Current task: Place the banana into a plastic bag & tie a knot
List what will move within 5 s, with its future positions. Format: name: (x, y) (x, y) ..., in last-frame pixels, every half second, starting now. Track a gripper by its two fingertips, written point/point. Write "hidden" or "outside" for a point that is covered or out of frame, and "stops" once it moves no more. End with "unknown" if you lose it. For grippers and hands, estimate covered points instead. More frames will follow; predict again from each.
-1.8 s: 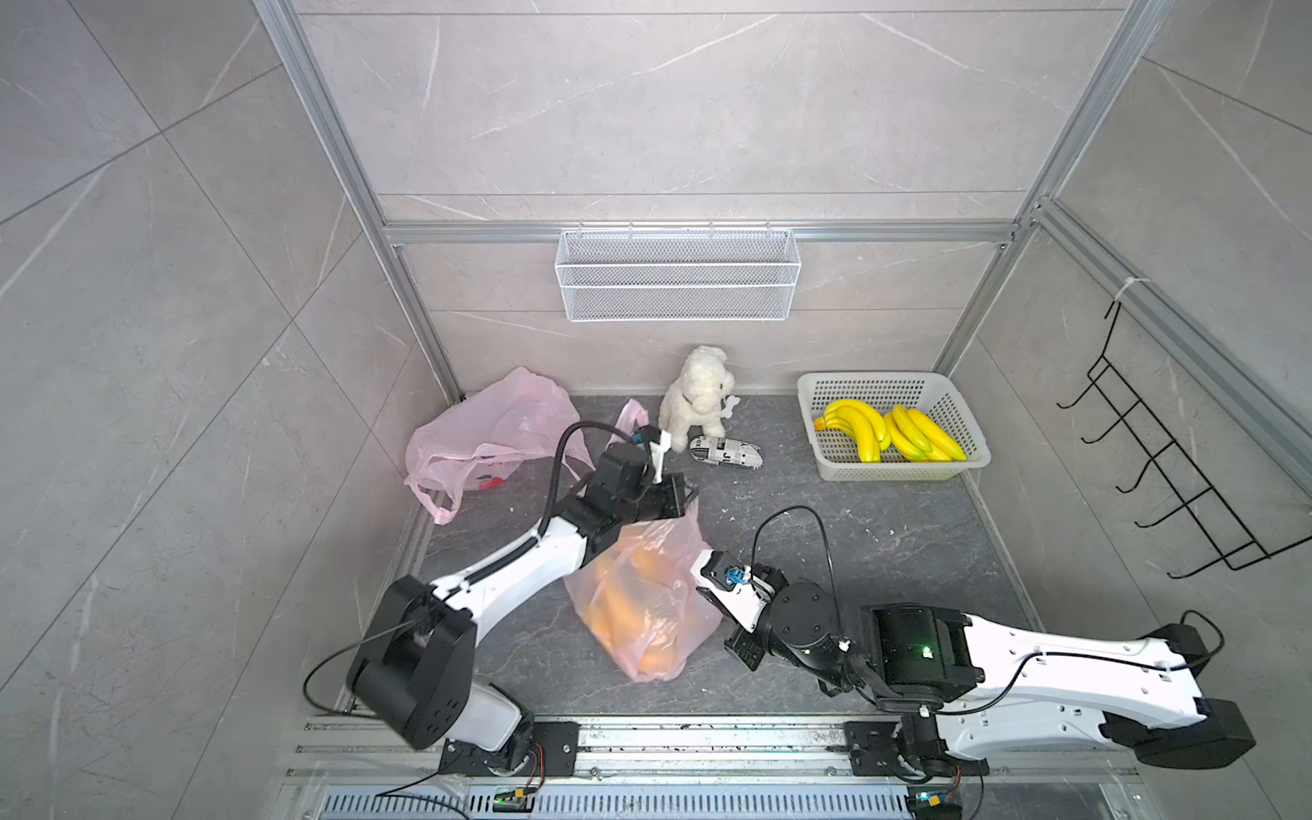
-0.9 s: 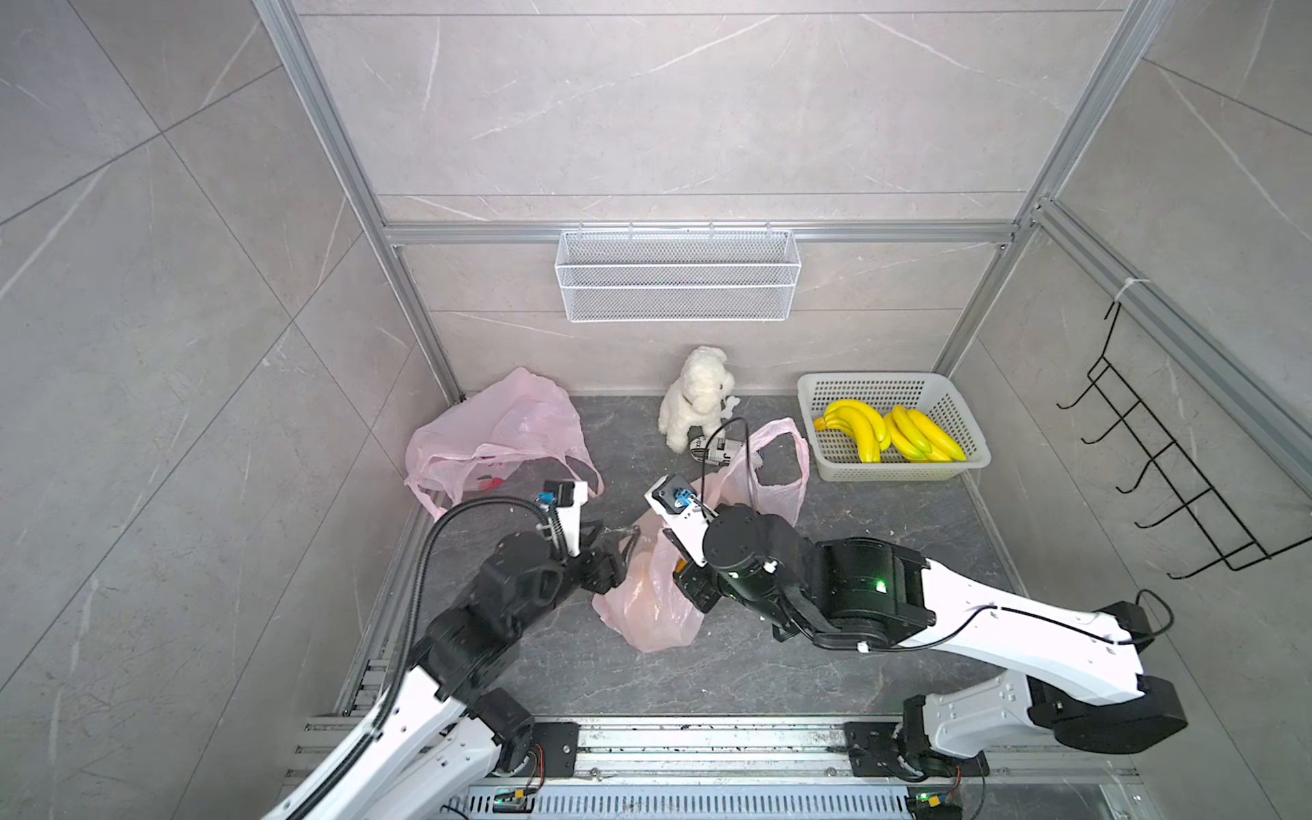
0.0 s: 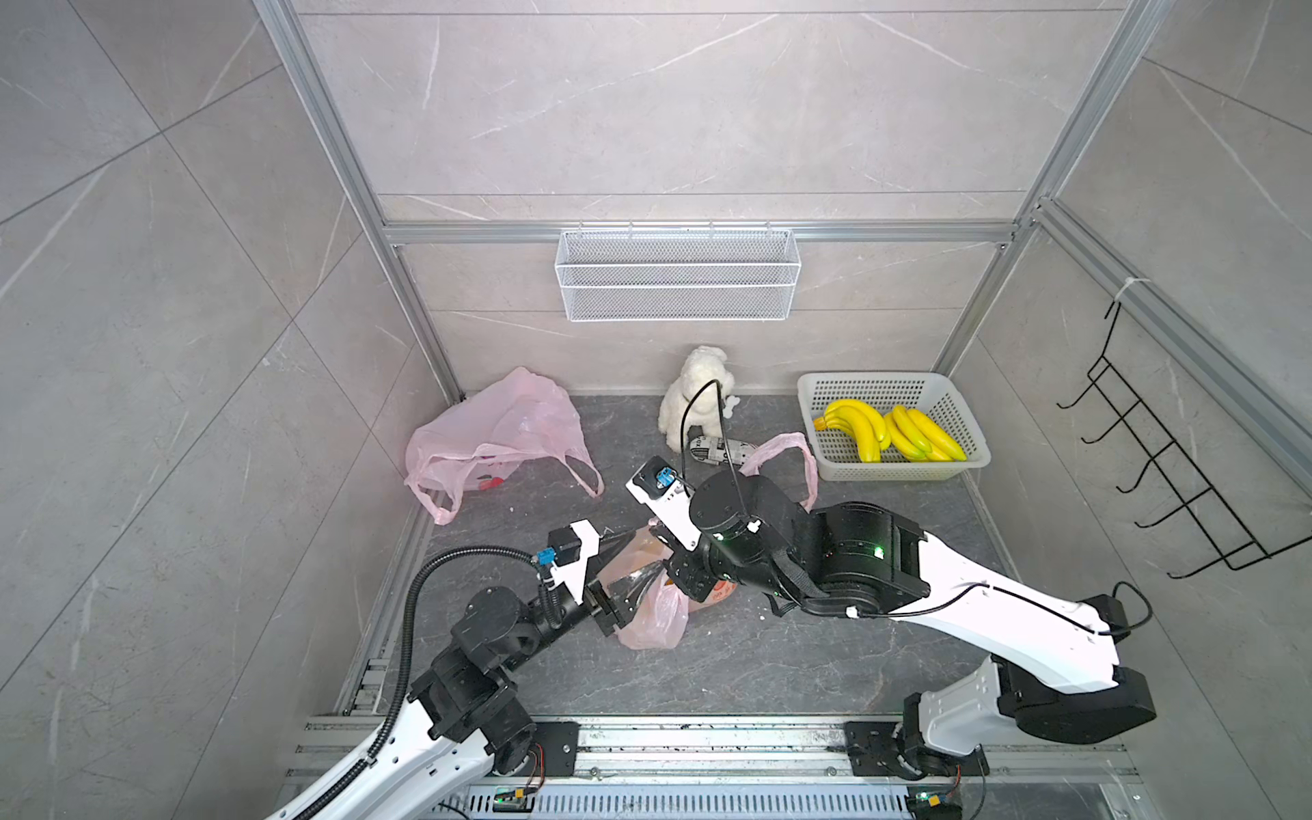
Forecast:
yellow banana bunch: hidden hidden (679, 580) (679, 566) (679, 552) (679, 543) hidden hidden (706, 550) stops
robot's left gripper: (639, 533)/(663, 563) (680, 546)/(693, 566) (689, 551)/(689, 552) (692, 554)/(692, 554) (680, 548)/(691, 564) (677, 505)/(703, 544) (707, 522)/(712, 530) (696, 530)/(696, 530) (686, 532)/(687, 532) (681, 530)/(681, 530) (671, 520)/(672, 521)
robot's right gripper: (654, 530)/(655, 530) (650, 546)/(650, 545) (671, 555)/(683, 537) (661, 560)/(677, 538) (668, 546)/(669, 545) (676, 525)/(676, 525) (672, 525)/(672, 525) (702, 513)/(722, 494) (805, 485)/(838, 478) (810, 492)/(826, 489) (810, 488)/(811, 488)

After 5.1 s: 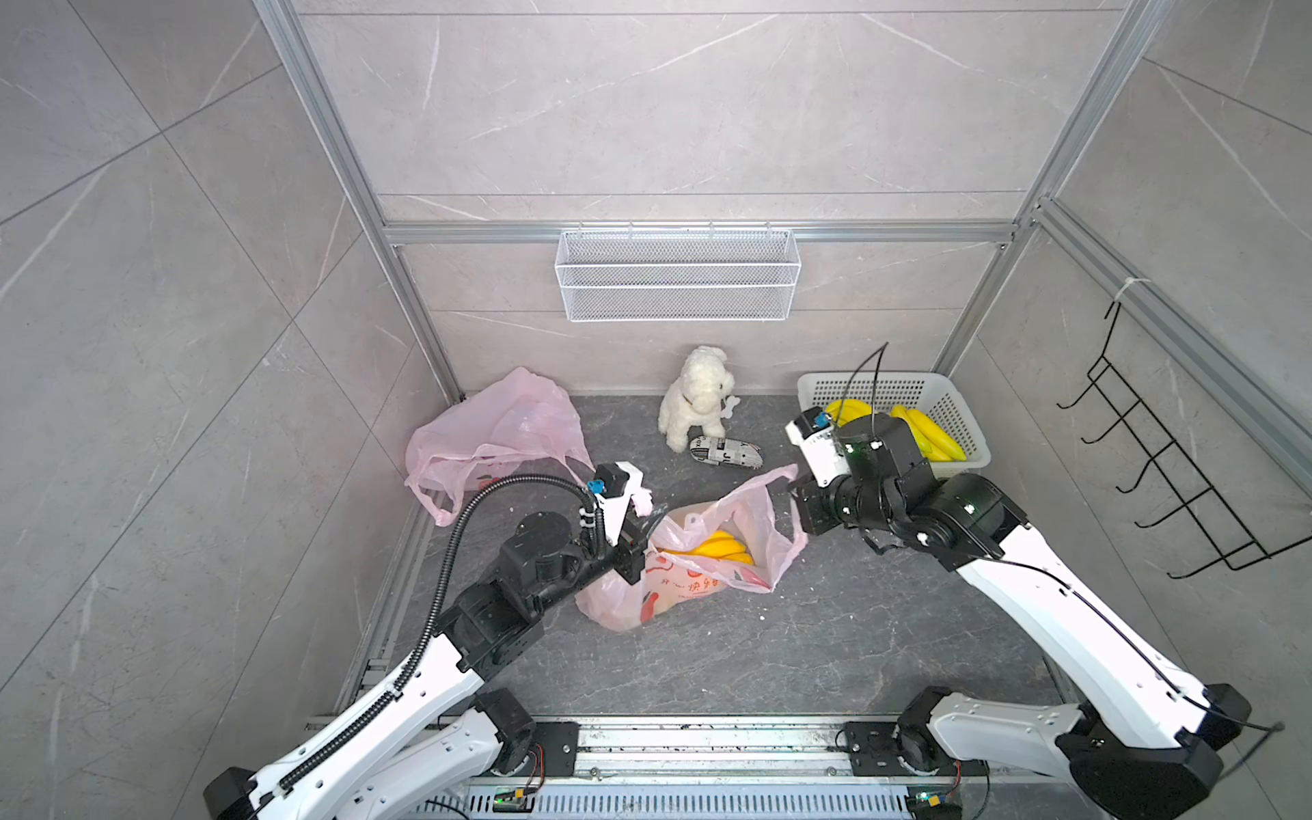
pink plastic bag: (689, 560) (697, 590) (695, 597) (695, 605) (693, 610) (693, 615) (693, 621) stops
yellow banana bunch: (709, 553) (728, 599) (720, 601) (720, 611) (717, 618) (715, 621) stops
robot's left gripper: (666, 507)/(667, 507) (696, 483)/(697, 484) (725, 520)/(727, 523) (709, 528)/(713, 538) (715, 534)/(721, 550) (717, 540)/(725, 559) (719, 547)/(726, 568) (722, 548)/(728, 565) (729, 557)/(734, 573) (729, 560)/(734, 580) (734, 569)/(735, 573)
robot's right gripper: (789, 489)/(789, 489) (739, 507)/(740, 507) (706, 515)/(706, 514) (721, 522)/(722, 521) (710, 532)/(711, 531) (701, 534)/(702, 533) (699, 539)/(699, 539) (700, 547)/(700, 547) (683, 553)/(683, 552) stops

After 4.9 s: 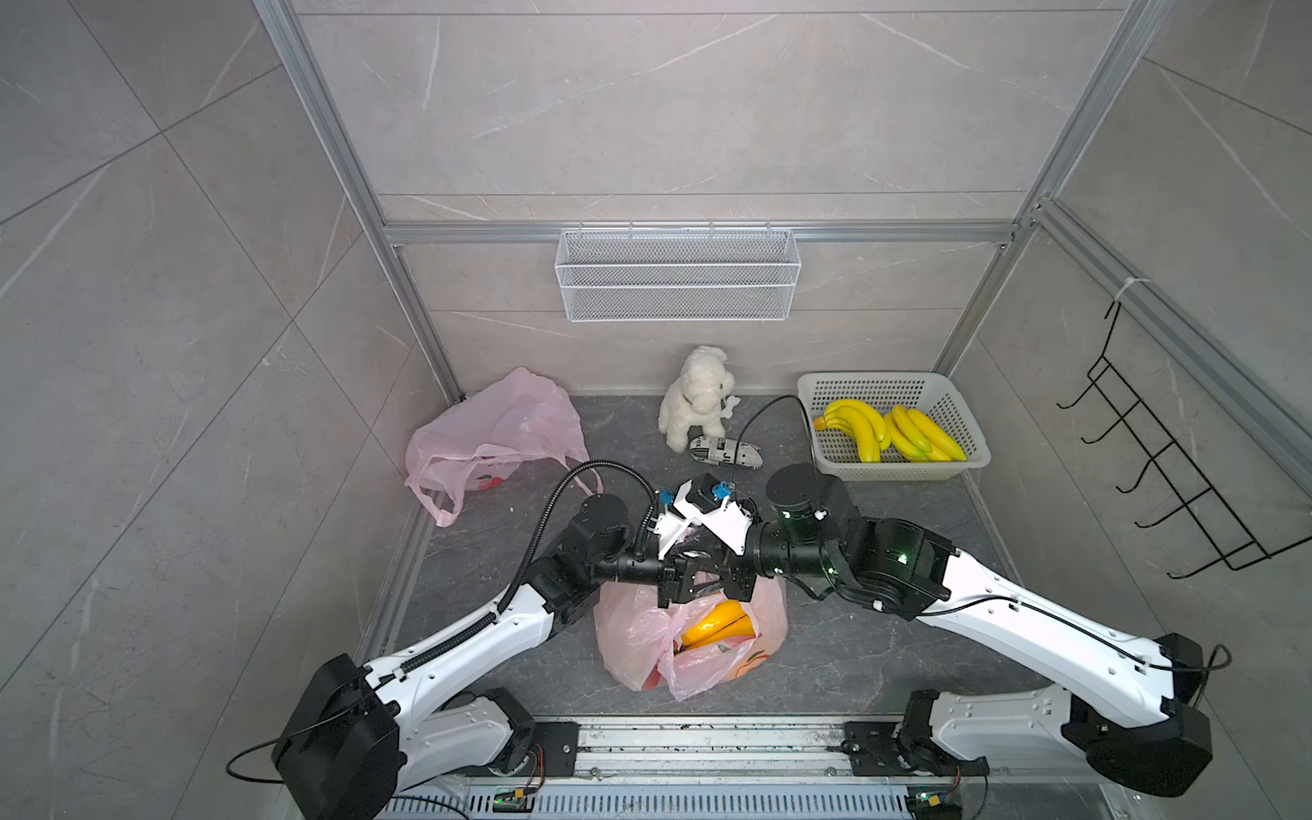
robot's left gripper: (732, 565)/(735, 578) (735, 568)/(735, 569) (732, 574)/(732, 575) (736, 591)/(736, 592) (739, 597)/(739, 597) (736, 573)/(736, 573) (726, 554)/(726, 555) (718, 547)/(718, 548) (696, 563)/(698, 566) stops
robot's right gripper: (675, 551)/(675, 550) (688, 555)/(695, 537) (719, 538)/(731, 519) (706, 552)/(718, 530) (701, 554)/(704, 548) (726, 539)/(727, 538) (737, 531)/(738, 531) (728, 548)/(728, 547) (714, 567)/(715, 567) (698, 599)/(698, 599) (682, 593)/(683, 592)

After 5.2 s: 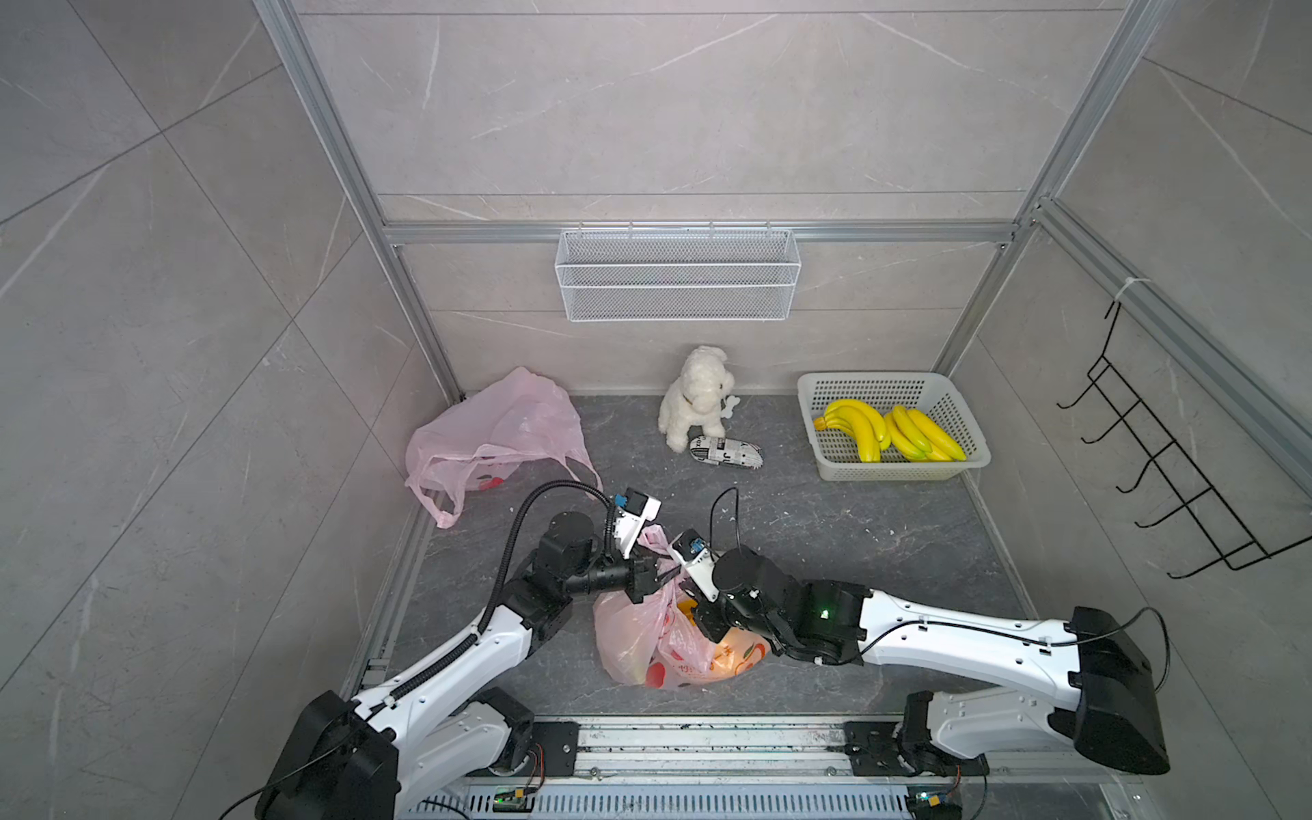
robot's left gripper: (688, 562)/(690, 563) (681, 570)/(687, 576) (677, 572)/(687, 582) (687, 575)/(687, 576) (698, 587)/(698, 587) (701, 594)/(702, 595) (703, 595)/(703, 595) (702, 586)/(703, 592) (688, 578)/(693, 588) (718, 588)/(723, 595) (694, 552)/(708, 567)
robot's right gripper: (682, 586)/(683, 585) (681, 585)/(681, 584) (683, 585)/(684, 584) (682, 591)/(683, 589) (722, 562)/(741, 532) (703, 616)/(715, 577) (692, 609)/(695, 601) (701, 590)/(701, 590) (702, 561)/(702, 561) (714, 532)/(715, 532) (714, 538)/(715, 538)

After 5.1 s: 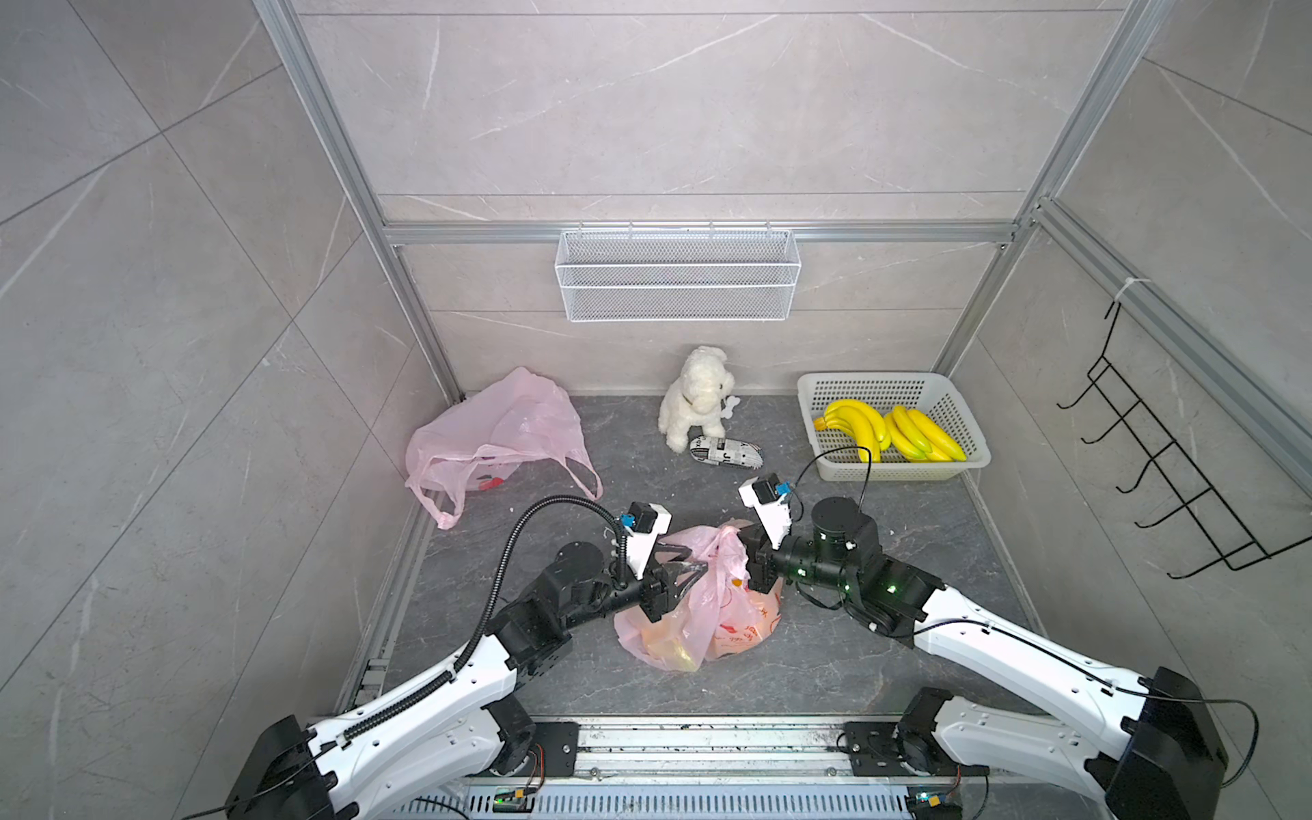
pink plastic bag: (699, 601) (699, 603) (696, 604) (693, 605) (693, 607) (702, 609) (721, 619) (717, 619) (721, 618) (729, 616) (733, 615)
yellow banana bunch: (691, 621) (693, 621) (692, 620) (691, 619) (691, 620) (698, 630) (715, 647) (711, 644) (717, 643) (727, 641) (733, 640)
robot's left gripper: (691, 551)/(705, 565) (684, 550)/(695, 559) (693, 560)/(694, 561) (681, 558)/(681, 558) (681, 560)/(681, 560) (721, 587)/(722, 588) (684, 557)/(703, 579) (683, 548)/(707, 569) (715, 571)/(716, 571) (735, 585)/(735, 585) (718, 566)/(733, 586)

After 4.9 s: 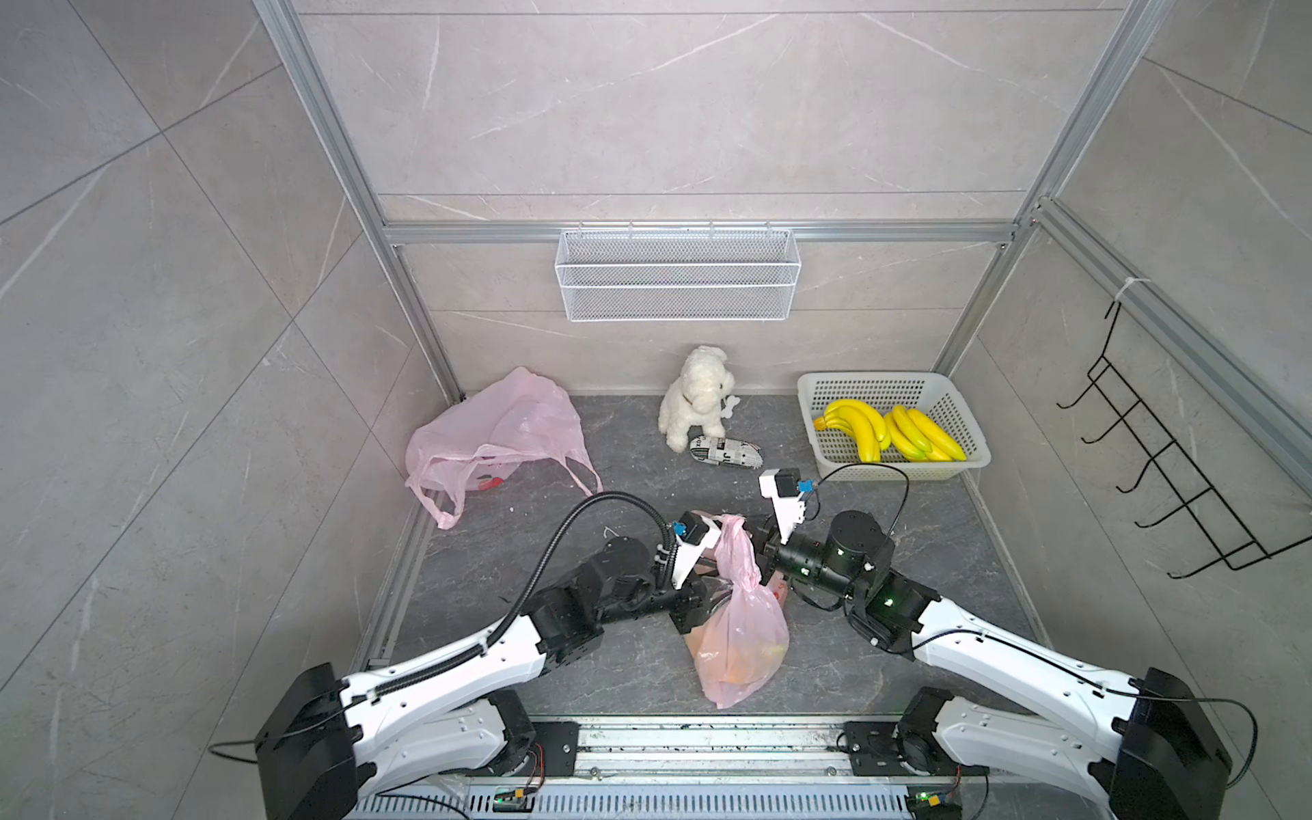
pink plastic bag: (736, 615) (718, 613) (713, 615) (713, 615) (708, 611) (705, 609) (703, 607) (699, 602) (695, 596) (693, 580) (660, 461)
yellow banana bunch: (736, 640) (718, 642) (713, 644) (713, 644) (711, 642) (709, 642) (708, 638) (704, 630) (701, 620) (695, 600) (662, 478)
robot's left gripper: (727, 571)/(741, 589) (690, 550)/(696, 555) (695, 546)/(707, 556) (706, 547)/(706, 548) (681, 533)/(681, 534) (678, 533)/(679, 533) (679, 534)/(679, 534) (649, 519)/(649, 519) (591, 551)/(591, 551) (585, 550)/(585, 550) (558, 413)/(559, 413)
robot's right gripper: (714, 523)/(714, 523) (705, 530)/(706, 530) (700, 535)/(700, 535) (698, 535)/(699, 535) (722, 535)/(732, 521) (741, 553)/(761, 523) (715, 570)/(733, 544) (737, 541)/(738, 541) (766, 556)/(767, 556) (777, 542)/(778, 542) (720, 413)/(721, 413)

